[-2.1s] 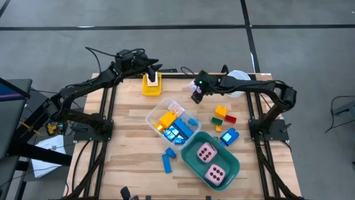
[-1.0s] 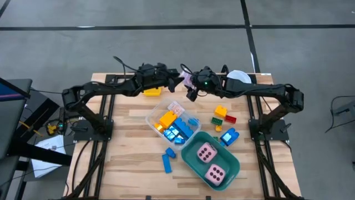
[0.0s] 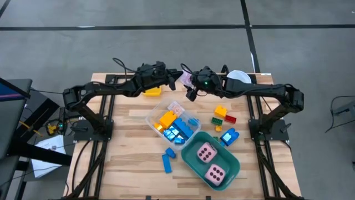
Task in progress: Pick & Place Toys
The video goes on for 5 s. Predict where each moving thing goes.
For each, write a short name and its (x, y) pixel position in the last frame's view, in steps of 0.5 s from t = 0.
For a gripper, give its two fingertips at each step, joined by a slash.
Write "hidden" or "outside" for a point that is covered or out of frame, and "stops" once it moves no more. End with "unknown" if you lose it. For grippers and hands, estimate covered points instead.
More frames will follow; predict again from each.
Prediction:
pink tissue pack: (187, 78) (187, 78) (184, 77) (184, 77) (184, 77) (184, 76) (184, 76) (180, 74) (166, 74) (153, 74) (152, 79)
robot's left gripper: (183, 73)/(183, 73) (180, 68)/(184, 71) (180, 72)/(184, 75) (180, 73)/(182, 74) (182, 75)/(183, 75) (181, 73)/(182, 73) (180, 72)/(181, 73) (180, 72)/(181, 73) (171, 69)/(172, 70) (152, 70)/(152, 72) (151, 77)/(151, 78)

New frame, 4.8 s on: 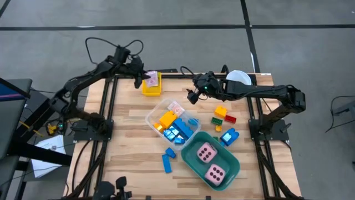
pink tissue pack: (151, 78) (152, 79) (153, 81) (152, 82) (152, 83) (151, 83) (150, 84) stops
robot's left gripper: (150, 76)/(151, 77) (152, 76)/(152, 78) (153, 78)/(153, 79) (152, 79)/(152, 80) (152, 80)/(152, 81) (151, 79)/(152, 82) (151, 68)/(152, 72) (147, 59)/(148, 63) (147, 58)/(148, 63) (152, 60)/(153, 65) (152, 60)/(153, 65)
robot's right gripper: (187, 89)/(196, 80) (186, 89)/(196, 80) (186, 89)/(196, 80) (187, 86)/(197, 78) (186, 85)/(196, 77) (186, 85)/(196, 77) (186, 85)/(196, 77) (185, 85)/(196, 76) (193, 89)/(204, 81) (213, 100)/(224, 93) (218, 111)/(228, 103)

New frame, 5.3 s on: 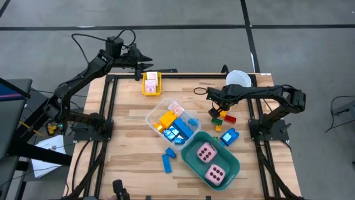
orange toy block: (221, 112) (220, 112) (216, 114) (212, 115) (212, 116) (212, 116) (210, 111) (206, 100) (196, 76) (186, 61) (180, 71)
robot's right gripper: (216, 114)/(225, 106) (215, 114)/(224, 106) (210, 121)/(218, 113) (208, 120)/(217, 113) (209, 122)/(217, 115) (209, 120)/(216, 115) (208, 118)/(214, 113) (204, 106)/(210, 100) (195, 82)/(201, 77) (183, 65)/(189, 60) (176, 78)/(181, 73)

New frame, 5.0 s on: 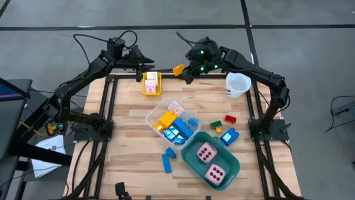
orange toy block: (180, 71) (178, 89) (177, 107) (174, 117) (171, 119) (171, 124) (172, 125) (174, 130) (176, 135) (176, 138) (176, 138)
robot's left gripper: (154, 62)/(155, 66) (154, 63)/(155, 67) (159, 70)/(159, 73) (163, 78)/(163, 82) (157, 71)/(158, 75) (155, 69)/(156, 73) (155, 70)/(156, 74) (155, 70)/(156, 74) (155, 70)/(156, 74) (153, 73)/(154, 77) (151, 69)/(152, 73)
robot's right gripper: (176, 78)/(181, 73) (168, 100)/(173, 95) (172, 119)/(180, 114) (172, 122)/(180, 120) (162, 123)/(171, 122) (166, 125)/(175, 123) (169, 125)/(178, 122) (168, 125)/(178, 122) (165, 127)/(177, 122) (169, 119)/(183, 113) (184, 100)/(199, 93)

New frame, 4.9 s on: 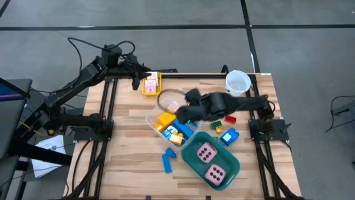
long blue toy block: (166, 163) (166, 163) (166, 163) (166, 163) (166, 163) (166, 163) (166, 163) (164, 166) (161, 170) (158, 174) (157, 174)
robot's left gripper: (151, 70)/(152, 74) (150, 58)/(152, 63) (144, 57)/(147, 62) (136, 88)/(137, 97) (136, 124)/(136, 133) (145, 157)/(145, 169) (158, 175)/(158, 188) (169, 166)/(171, 178) (165, 170)/(166, 182) (161, 172)/(162, 184) (154, 164)/(155, 176)
robot's right gripper: (182, 107)/(196, 99) (197, 70)/(211, 64) (205, 53)/(219, 47) (212, 60)/(224, 50) (223, 71)/(234, 59) (230, 74)/(240, 61) (230, 76)/(240, 63) (230, 76)/(240, 63) (230, 77)/(239, 64) (229, 77)/(238, 64) (229, 82)/(237, 69)

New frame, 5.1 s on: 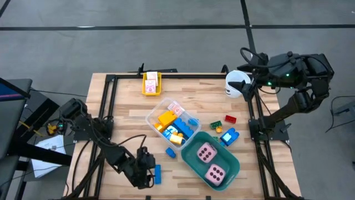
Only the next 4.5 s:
long blue toy block: (157, 174) (157, 174) (157, 174) (154, 169) (150, 161) (150, 161) (149, 161) (149, 161) (154, 148) (164, 127)
robot's left gripper: (154, 164)/(155, 176) (151, 169)/(158, 177) (151, 170)/(158, 178) (149, 161)/(151, 172) (145, 152)/(151, 161) (144, 157)/(153, 164) (144, 157)/(153, 163) (144, 158)/(148, 160) (146, 156)/(149, 160) (162, 131)/(163, 136)

